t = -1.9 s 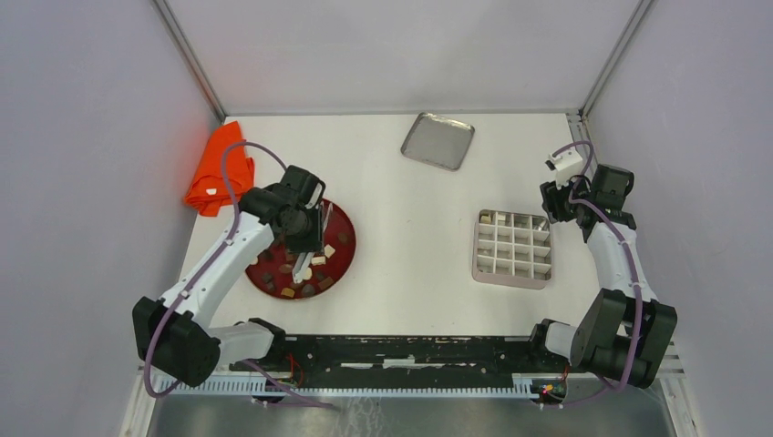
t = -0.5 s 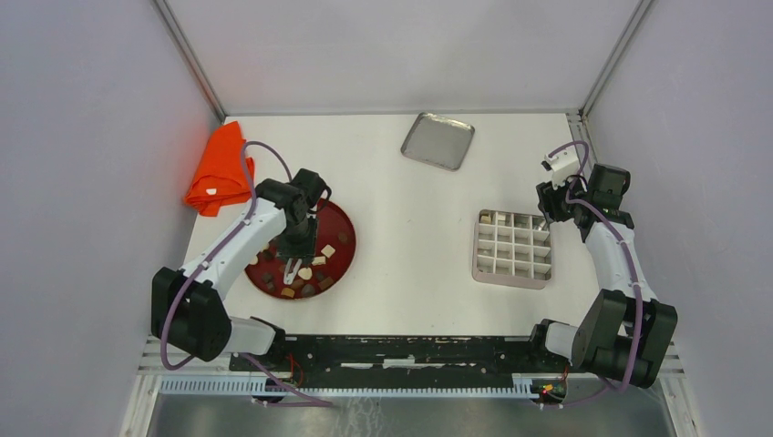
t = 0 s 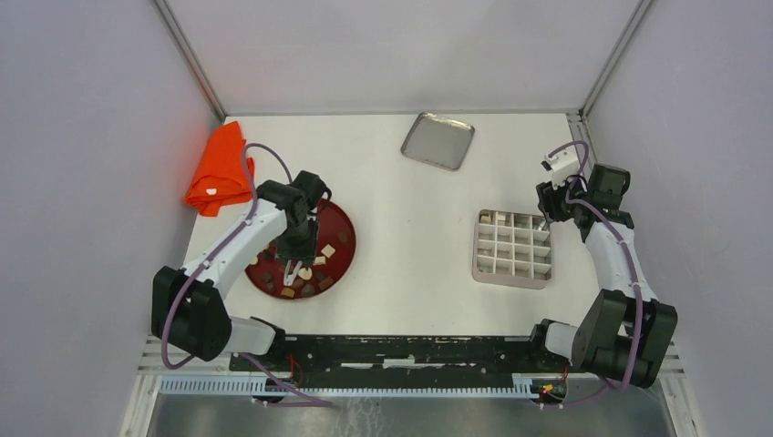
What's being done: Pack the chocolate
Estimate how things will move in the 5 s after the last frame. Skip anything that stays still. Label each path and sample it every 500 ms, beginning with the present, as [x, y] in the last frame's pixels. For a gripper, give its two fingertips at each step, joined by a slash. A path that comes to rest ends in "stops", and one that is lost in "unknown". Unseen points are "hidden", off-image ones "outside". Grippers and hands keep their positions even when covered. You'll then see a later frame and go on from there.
metal tongs with white handle: [302, 251] [302, 252] [303, 249] [353, 243] [437, 234] [483, 233] stops
robot's left gripper: [290, 266]/[305, 267] [292, 267]/[304, 268] [293, 266]/[304, 267] [317, 251]/[328, 251] [436, 245]/[445, 248] [480, 244]/[489, 247] [477, 242]/[486, 246] stops

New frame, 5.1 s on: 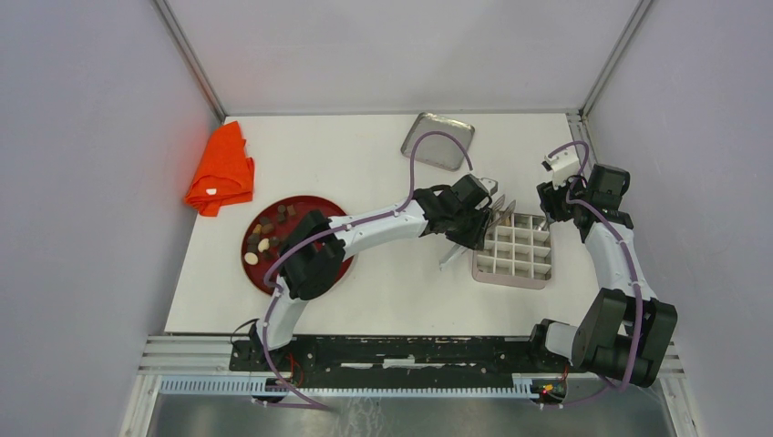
metal tongs with white handle: [478, 234] [479, 233] [463, 228] [361, 221] [349, 230] [338, 239] [330, 247] [329, 250] stops
robot's left gripper: [471, 244]/[482, 248] [473, 243]/[483, 248] [456, 238]/[467, 243] [357, 232]/[368, 233] [316, 258]/[329, 260] [313, 264]/[327, 267] [320, 259]/[334, 261] [321, 265]/[334, 266] stops

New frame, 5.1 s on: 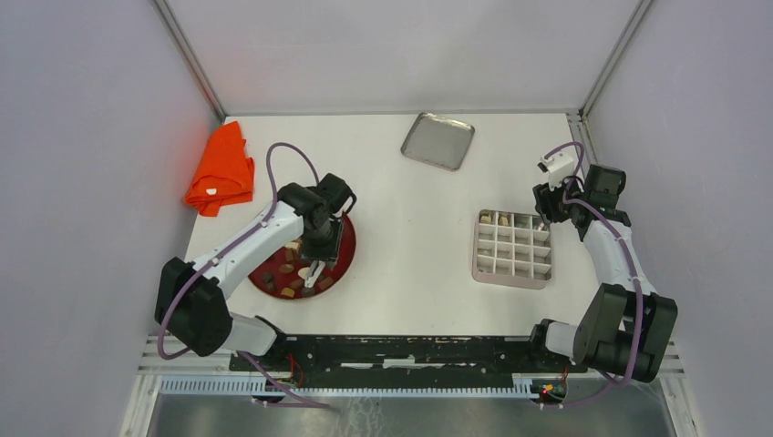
metal tongs with white handle: [326, 252] [324, 249] [362, 238] [446, 237] [490, 236] stops
dark brown chocolate: hidden hidden [401, 199] [482, 206] [526, 211] [522, 212] [521, 213] [522, 214] [522, 214] [522, 216] [521, 222]
robot's left gripper: [318, 265]/[330, 267] [318, 261]/[330, 262] [357, 248]/[367, 248] [447, 250]/[455, 253] [493, 247]/[501, 252] [483, 244]/[491, 249] stops
robot's right gripper: [537, 207]/[554, 198] [536, 207]/[553, 198] [534, 208]/[551, 198] [550, 198]/[575, 190] [562, 193]/[590, 187] stops

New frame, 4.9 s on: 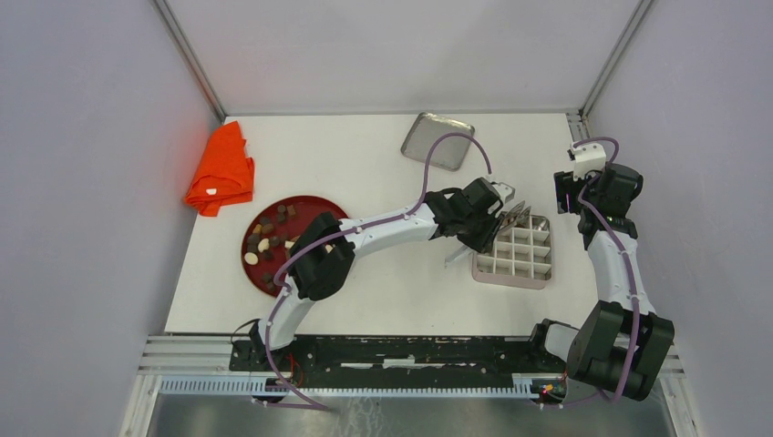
metal tongs with white handle: [488, 234] [483, 229] [393, 226] [331, 253] [320, 261] [321, 260] stops
robot's left gripper: [482, 245]/[490, 250] [478, 241]/[486, 246] [391, 237]/[400, 240] [321, 263]/[333, 266] [306, 278]/[318, 281] [307, 277]/[320, 281] [306, 276]/[320, 279] [304, 273]/[318, 276] [305, 276]/[319, 279] [307, 278]/[319, 281] [313, 268]/[325, 269]
robot's right gripper: [562, 193]/[589, 187] [559, 193]/[586, 186] [539, 204]/[561, 193] stops

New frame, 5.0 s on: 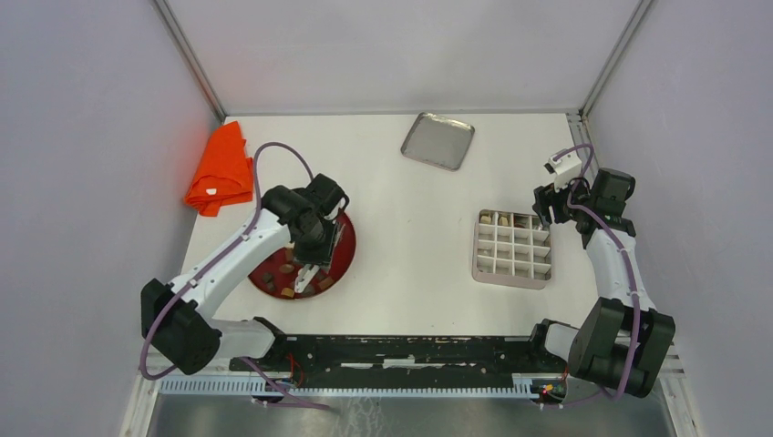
metal tongs with white handle: [321, 255] [389, 246] [467, 245] [493, 242] [510, 241] [509, 238] [509, 238] [500, 237] [476, 234] [399, 244] [354, 252]
brown chocolate: hidden [419, 215] [504, 218] [528, 218] [543, 218] stops
robot's left gripper: [314, 267]/[326, 269] [382, 255]/[391, 256] [482, 258]/[491, 262] [506, 254]/[515, 259] [503, 254]/[512, 258] [502, 250]/[511, 255] [501, 249]/[512, 255] [498, 251]/[507, 255] [472, 245]/[481, 250] [393, 252]/[403, 257] [344, 256]/[355, 261]
robot's right gripper: [534, 206]/[556, 194] [538, 202]/[563, 191] [565, 194]/[594, 191] [573, 190]/[603, 189] [573, 190]/[602, 189] [571, 190]/[601, 188] [571, 190]/[601, 188] [570, 189]/[600, 188] [551, 198]/[578, 191] [529, 201]/[551, 187] [520, 203]/[540, 187]

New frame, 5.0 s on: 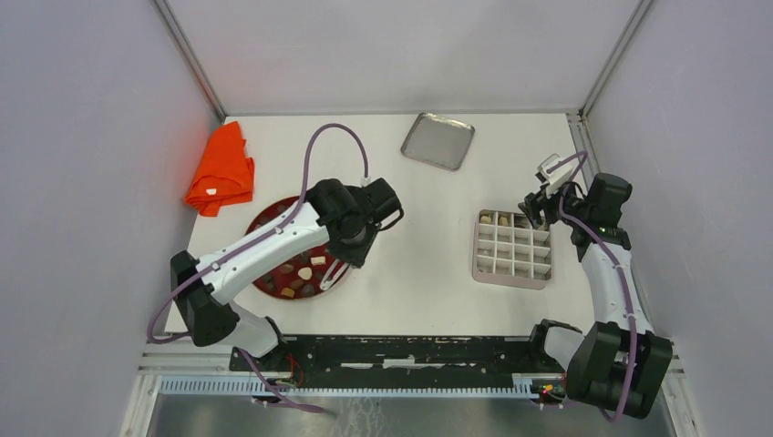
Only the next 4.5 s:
metal tongs with white handle: [351, 252] [328, 262] [309, 270] [308, 276] [313, 265] [312, 262] stops
robot's left gripper: [341, 259]/[353, 264] [308, 283]/[321, 284] [308, 289]/[315, 289] [305, 301]/[312, 301] [306, 287]/[313, 288] [306, 279]/[313, 280] [299, 283]/[312, 284] [297, 284]/[311, 285] [300, 284]/[311, 285] [303, 276]/[313, 276]

